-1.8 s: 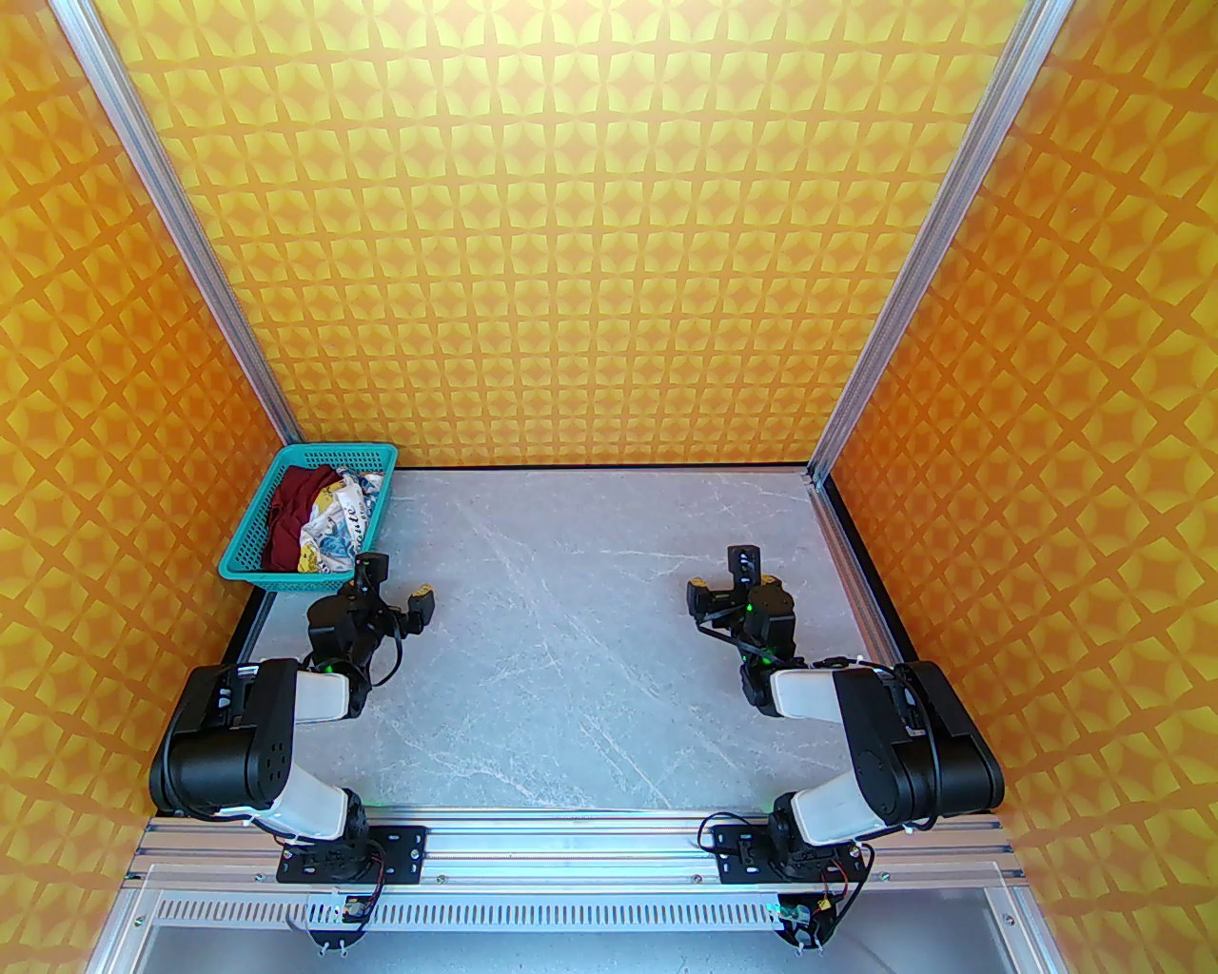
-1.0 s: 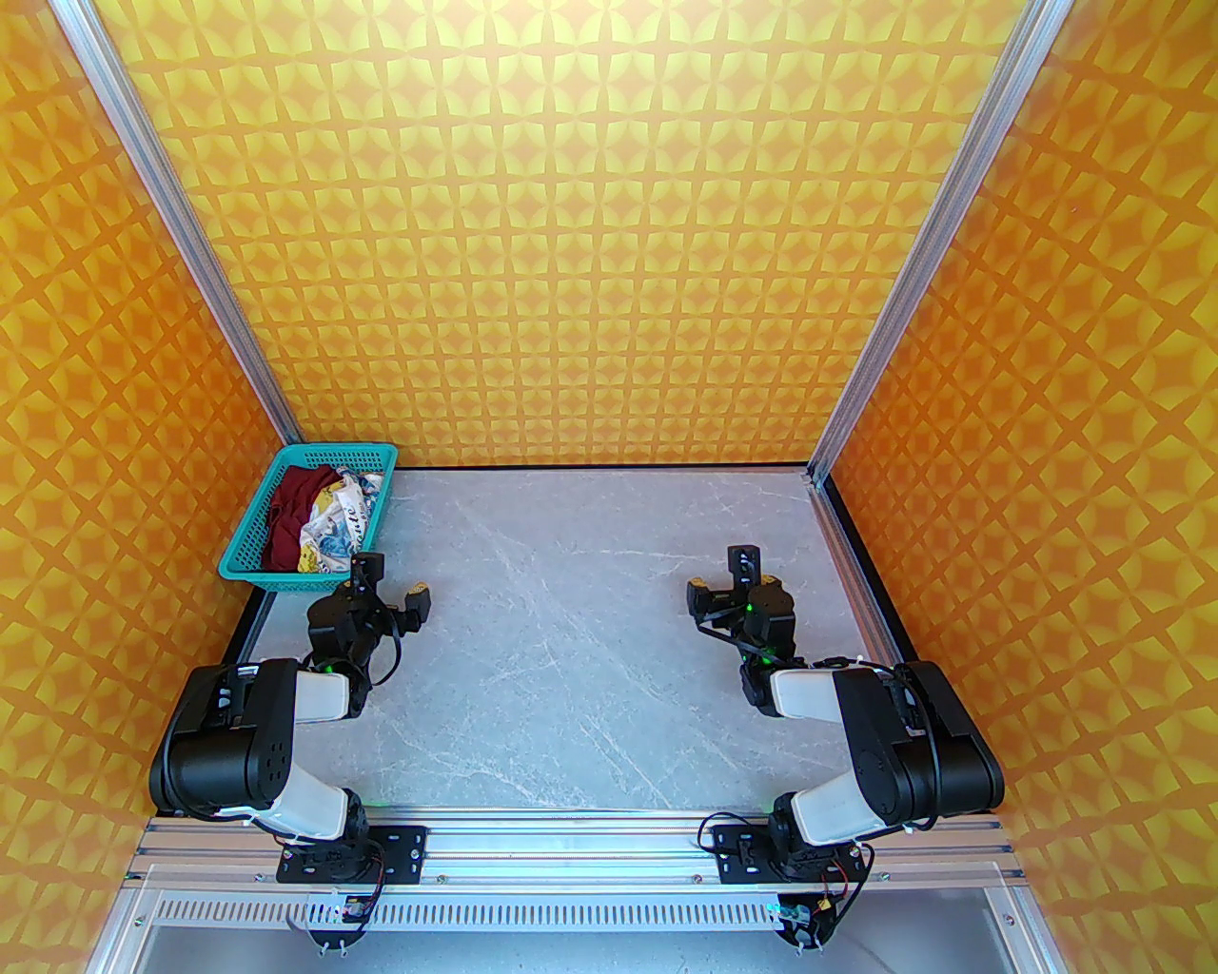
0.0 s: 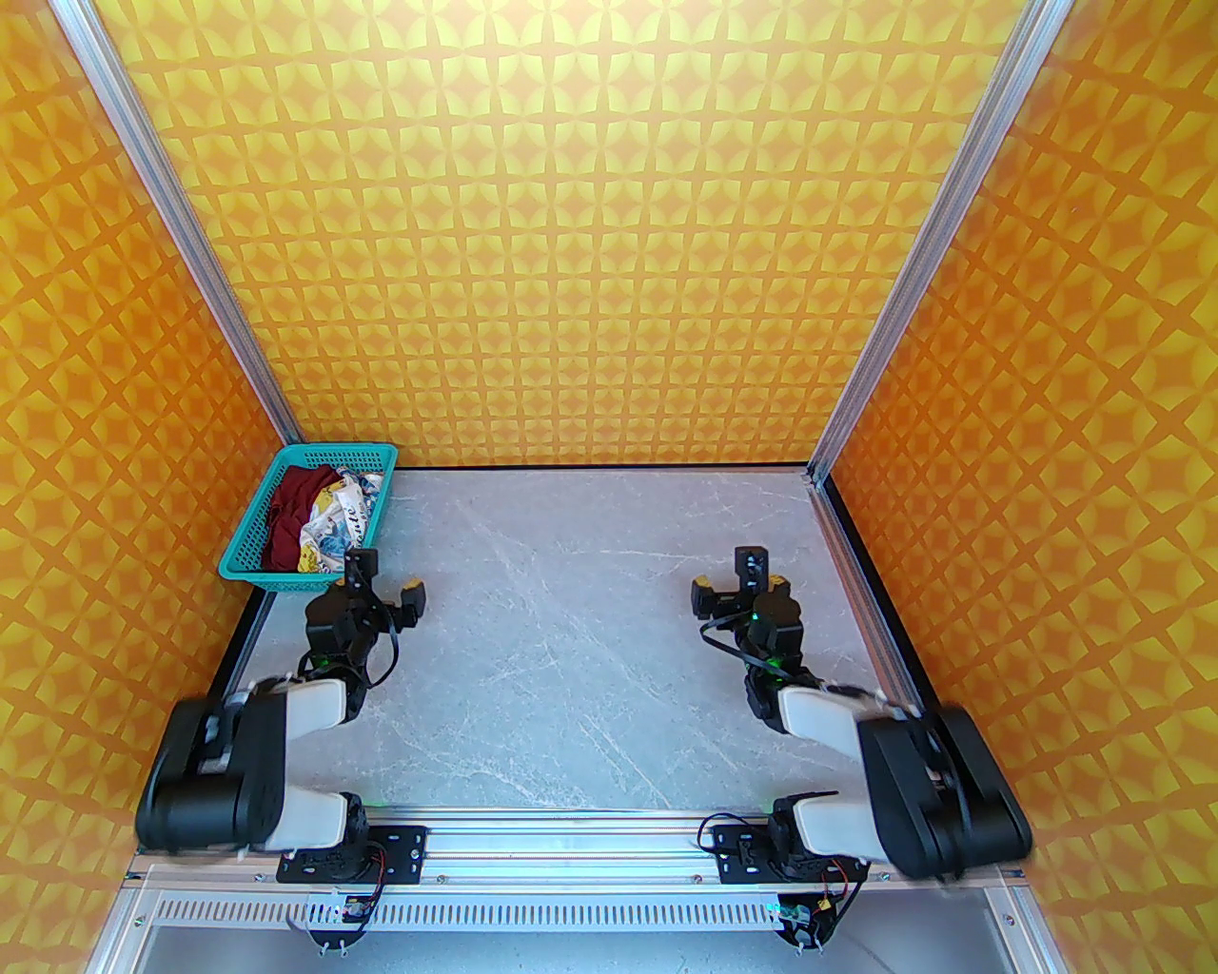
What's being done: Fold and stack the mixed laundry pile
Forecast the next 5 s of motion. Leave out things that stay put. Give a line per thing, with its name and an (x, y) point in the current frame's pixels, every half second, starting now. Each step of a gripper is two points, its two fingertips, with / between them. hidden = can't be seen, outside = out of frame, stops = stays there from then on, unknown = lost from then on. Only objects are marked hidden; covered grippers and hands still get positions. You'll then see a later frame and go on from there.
maroon T-shirt: (295, 514) (295, 514) (295, 514) (295, 514) (295, 514) (295, 514) (295, 514) (278, 479) (394, 525) (511, 571) (543, 606)
left gripper: (348, 580)/(417, 580) (335, 576)/(403, 571) (303, 536)/(362, 526) (279, 505)/(328, 492) (283, 511)/(321, 500) (287, 517)/(314, 508) (299, 514)/(304, 512) (265, 432)/(270, 430) (359, 461)/(365, 461) (453, 490)/(461, 492) (475, 540)/(483, 542)
right gripper: (698, 578)/(776, 576) (687, 559)/(759, 563) (631, 588)/(687, 579) (586, 611)/(628, 592) (582, 613)/(621, 594) (579, 614)/(613, 595) (580, 616)/(611, 597) (579, 614)/(609, 597) (598, 608)/(630, 592) (618, 602)/(650, 586) (630, 624)/(652, 603)

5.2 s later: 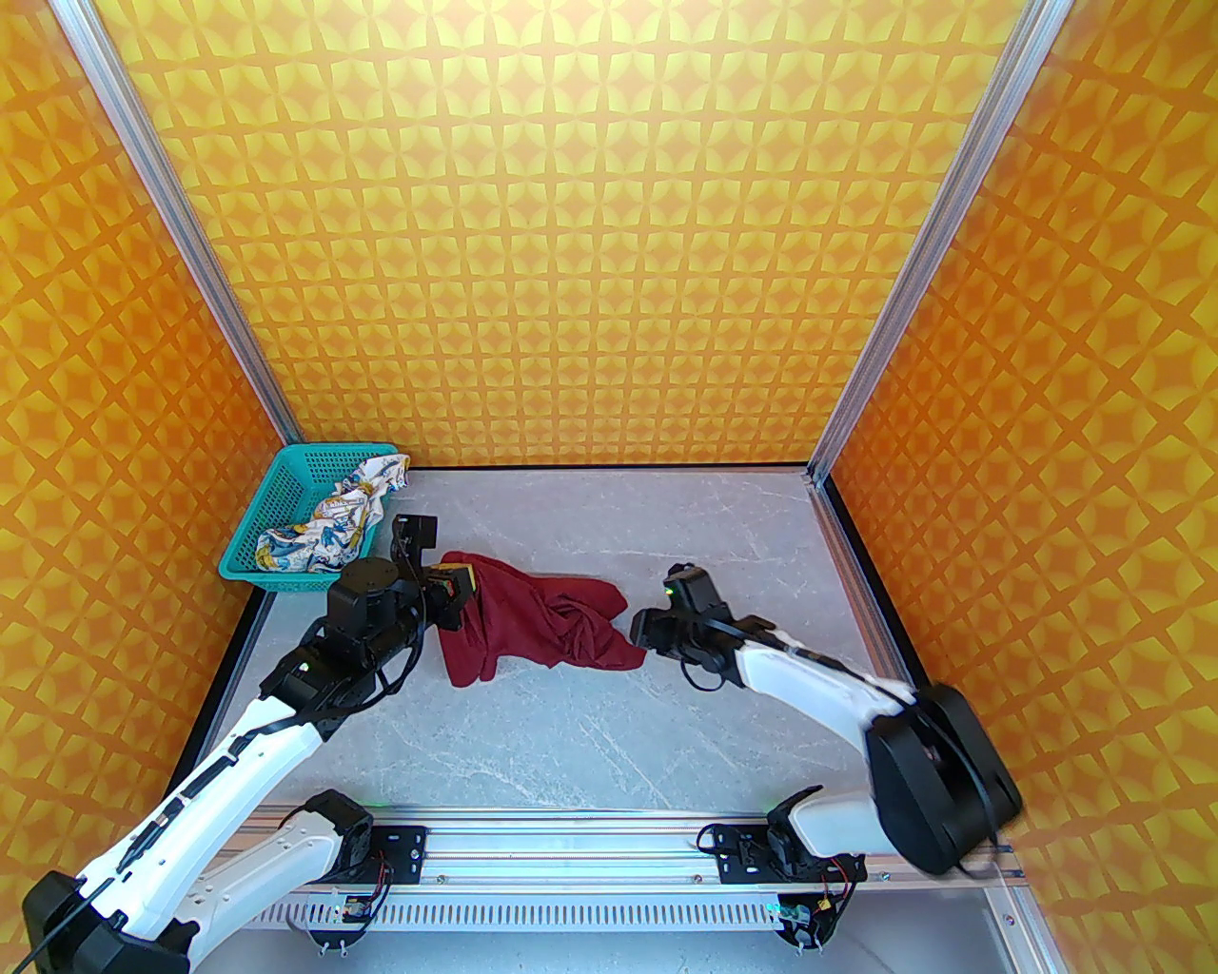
maroon T-shirt: (533, 616) (527, 620) (553, 611) (579, 601) (592, 614) (605, 628) (605, 628) (603, 626) (596, 618) (573, 602) (566, 614)
left gripper: (464, 565)/(472, 567) (457, 576)/(464, 578) (421, 542)/(429, 545) (384, 508)/(394, 512) (421, 564)/(432, 577) (457, 620)/(470, 643) (470, 643)/(489, 668) (472, 660)/(478, 666) (461, 600)/(467, 605) (394, 516)/(403, 520) (316, 488)/(330, 495)
right gripper: (632, 641)/(647, 616) (626, 645)/(630, 639) (718, 575)/(724, 567) (809, 506)/(818, 495) (756, 570)/(772, 551) (702, 633)/(725, 607) (691, 706)/(714, 681) (697, 706)/(702, 700) (713, 629)/(719, 620) (789, 511)/(800, 499) (876, 492)/(892, 477)

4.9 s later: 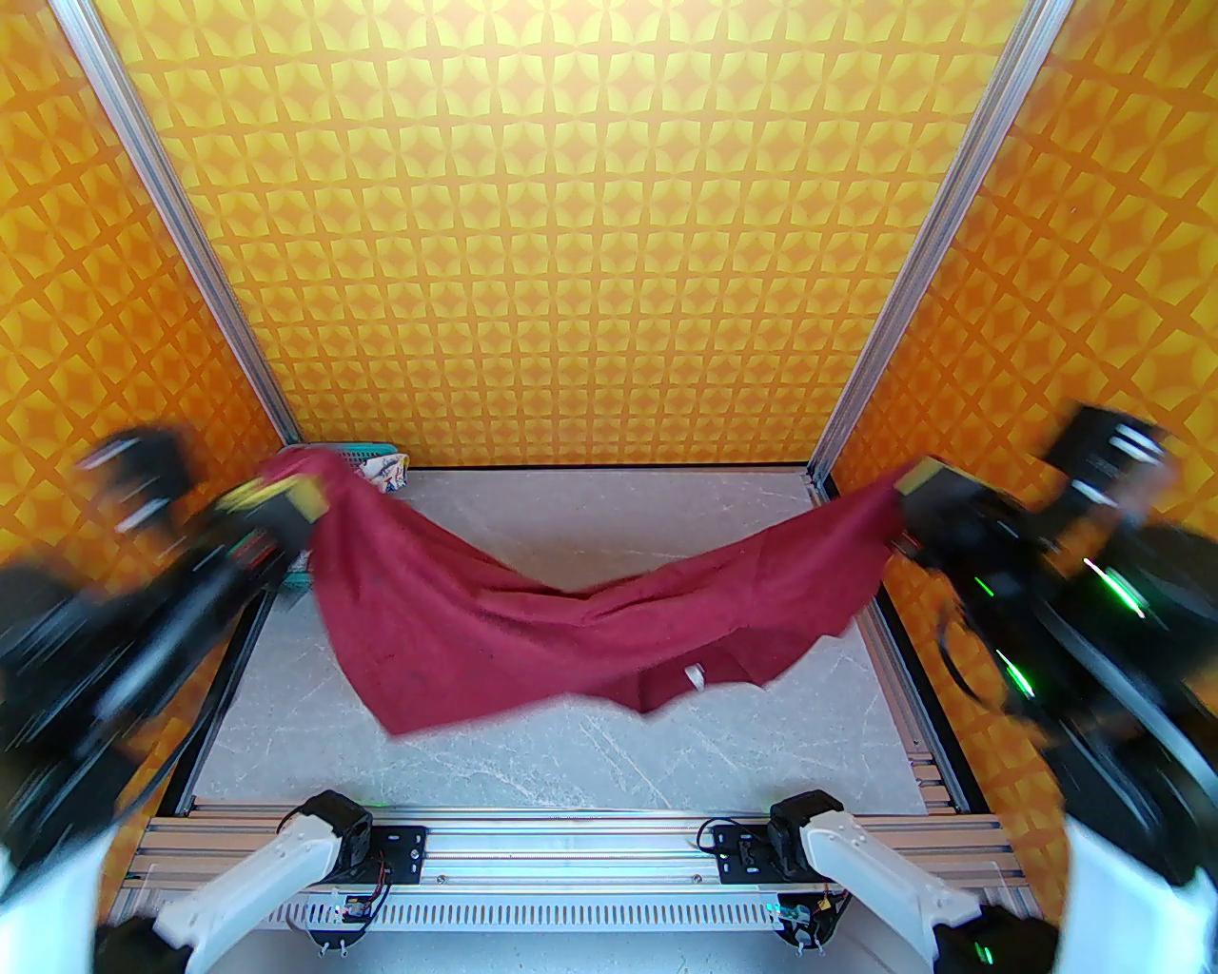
maroon T-shirt: (567, 613) (562, 622) (557, 629) (555, 625) (558, 615) (565, 599) (570, 590) (573, 584) stops
left gripper: (301, 477)/(312, 483) (379, 531)/(402, 540) (443, 578)/(473, 589) (453, 596)/(467, 602) (452, 586)/(459, 590) (443, 557)/(449, 563) (443, 532)/(465, 542) (434, 534)/(464, 544) (411, 577)/(440, 582) (409, 595)/(432, 599) (421, 597)/(434, 601)
right gripper: (900, 483)/(915, 470) (778, 525)/(797, 508) (673, 573)/(696, 553) (639, 642)/(667, 625) (645, 650)/(665, 638) (676, 616)/(681, 611) (695, 585)/(710, 575) (663, 588)/(683, 574) (555, 639)/(573, 625) (561, 640)/(575, 627) (643, 607)/(652, 597)

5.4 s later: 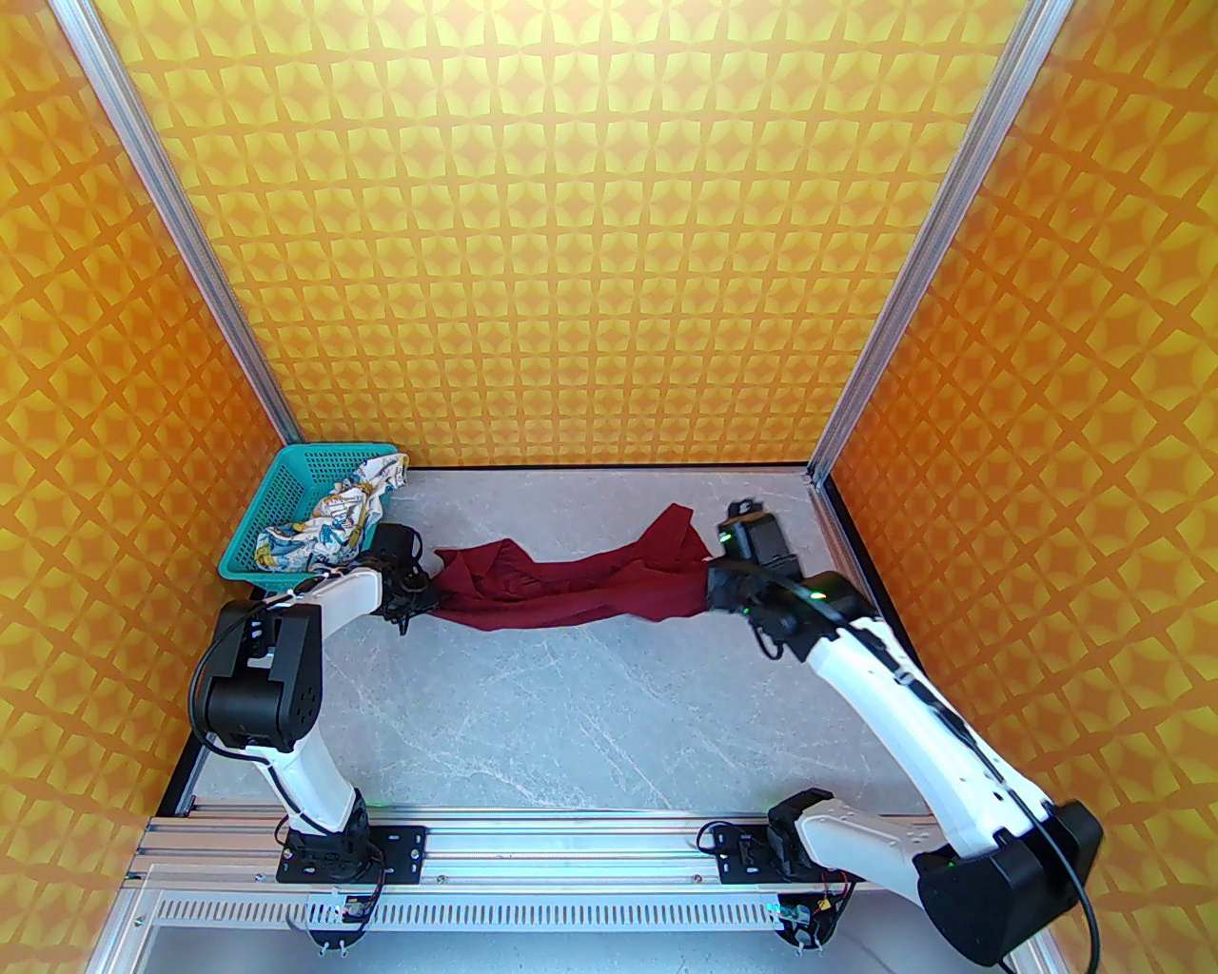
left gripper: (430, 599)/(436, 603) (388, 553)/(395, 557) (346, 507)/(355, 511) (335, 515)/(350, 516) (344, 559)/(368, 554) (354, 603)/(387, 592) (379, 624)/(410, 614) (415, 629)/(436, 625) (450, 635)/(462, 637) stops
right gripper: (708, 580)/(714, 573) (758, 556)/(765, 546) (808, 531)/(817, 520) (808, 548)/(821, 535) (775, 591)/(794, 577) (742, 635)/(766, 619) (714, 646)/(737, 629) (688, 636)/(706, 619) (663, 626)/(675, 609) (653, 622)/(663, 605) (655, 622)/(665, 605)

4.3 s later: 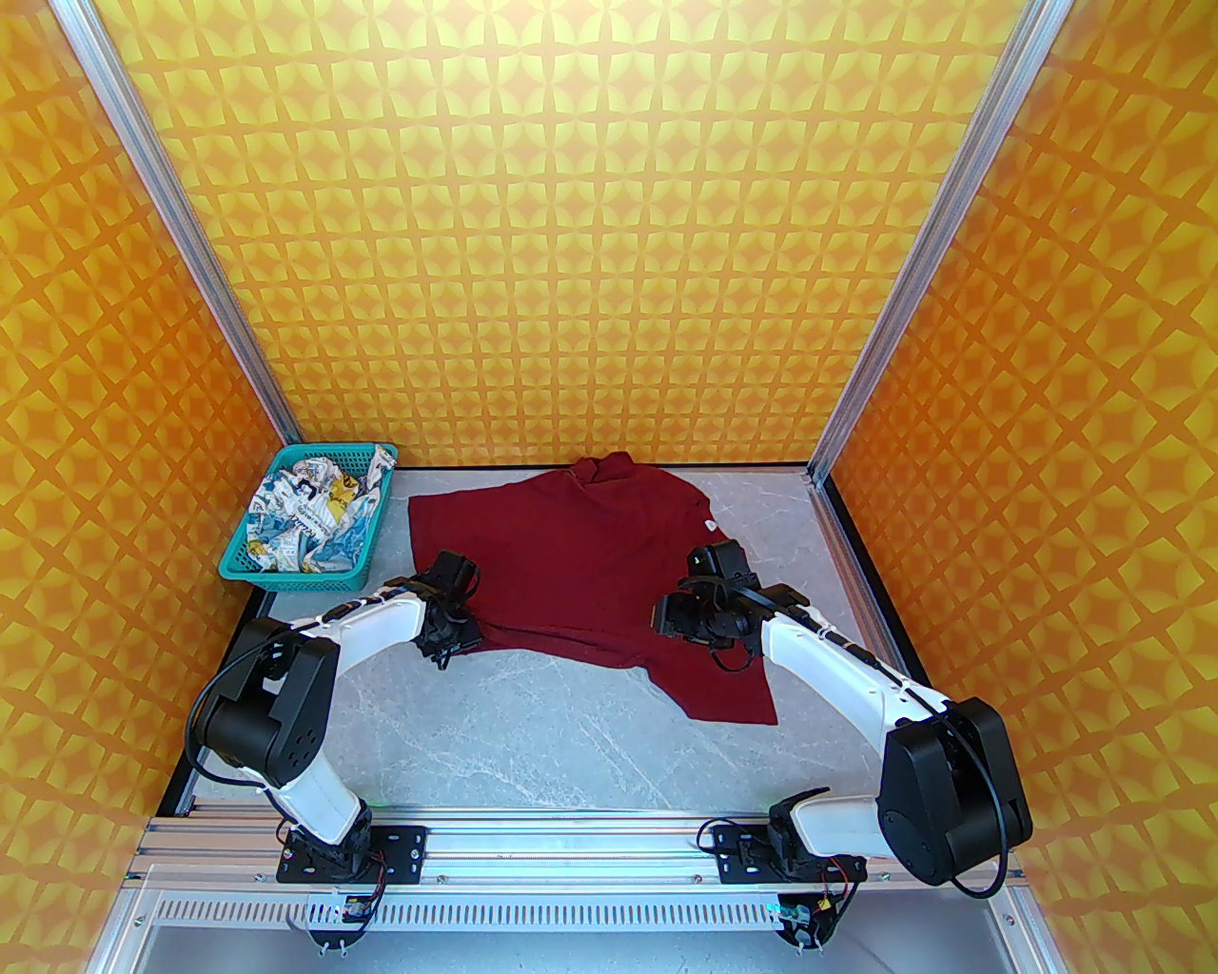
maroon T-shirt: (594, 576) (594, 576) (594, 576) (590, 579) (580, 587) (575, 592) (574, 595) (572, 608) (571, 613) (574, 618) (580, 637)
left gripper: (464, 637)/(472, 641) (460, 633)/(468, 636) (456, 628)/(464, 632) (445, 652)/(452, 656) (421, 687)/(436, 695) (430, 694)/(446, 702) (455, 694)/(465, 698) (440, 710)/(450, 714) (434, 675)/(447, 681) (446, 637)/(457, 642) (445, 632)/(455, 635)
right gripper: (653, 622)/(662, 605) (654, 622)/(664, 605) (656, 622)/(665, 605) (666, 633)/(676, 615) (697, 651)/(713, 631) (706, 672)/(720, 658) (695, 698)/(703, 692) (691, 721)/(699, 714) (692, 684)/(702, 675) (663, 663)/(671, 656) (651, 687)/(658, 681)

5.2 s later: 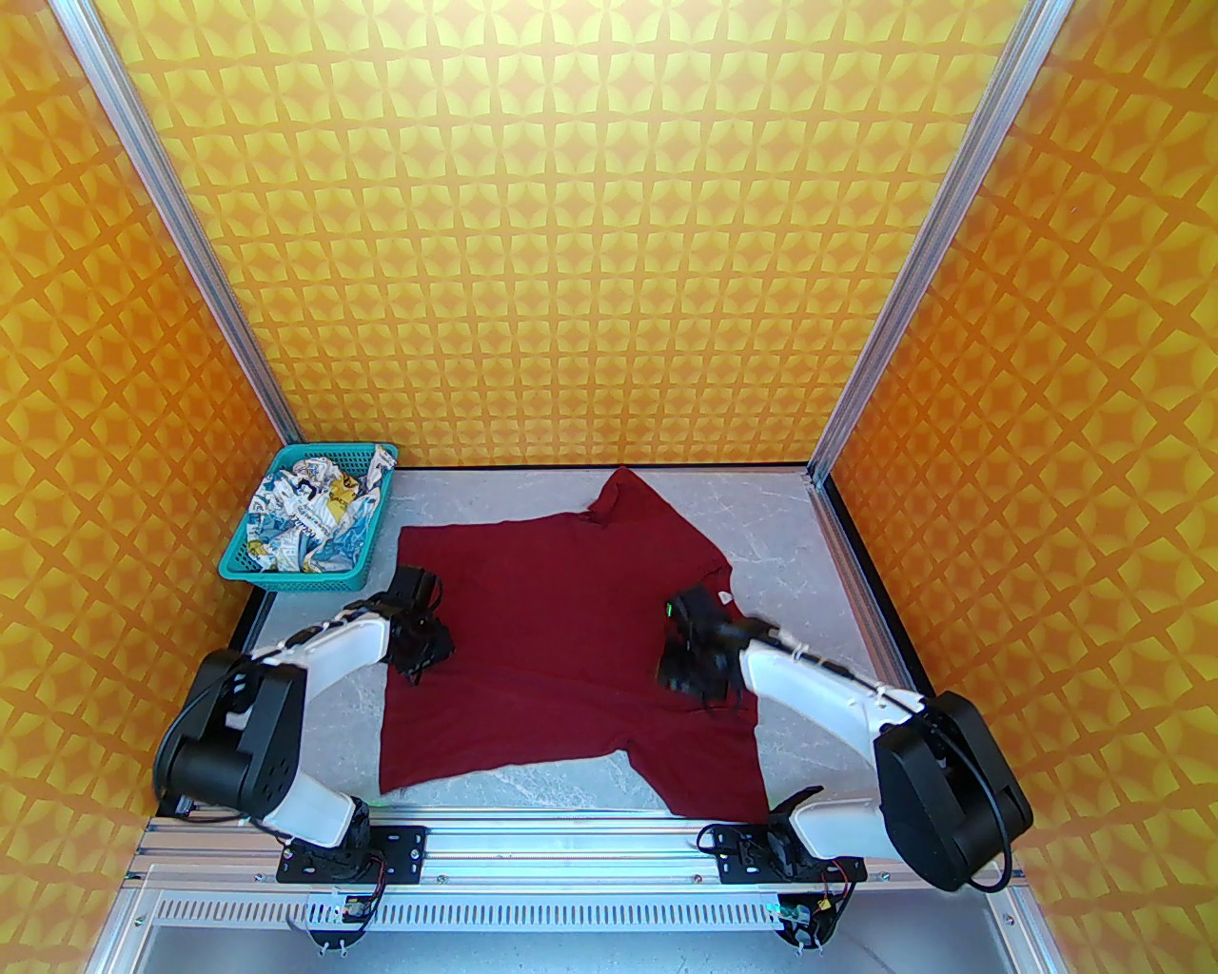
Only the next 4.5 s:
maroon T-shirt: (575, 645) (573, 651) (577, 642) (580, 634) (584, 626) (584, 626) (586, 602) stops
left gripper: (438, 647)/(447, 651) (440, 584)/(451, 588) (441, 562)/(454, 568) (443, 540)/(456, 549) (445, 517)/(459, 529) (464, 533)/(472, 536) (463, 512)/(470, 516) (446, 546)/(459, 557) (410, 670)/(434, 668) (406, 703)/(419, 700)
right gripper: (658, 677)/(668, 666) (649, 548)/(658, 536) (671, 547)/(681, 534) (692, 545)/(703, 531) (714, 544)/(725, 529) (695, 544)/(700, 538) (687, 522)/(692, 516) (705, 574)/(717, 557) (708, 627)/(725, 608) (709, 640)/(727, 621)

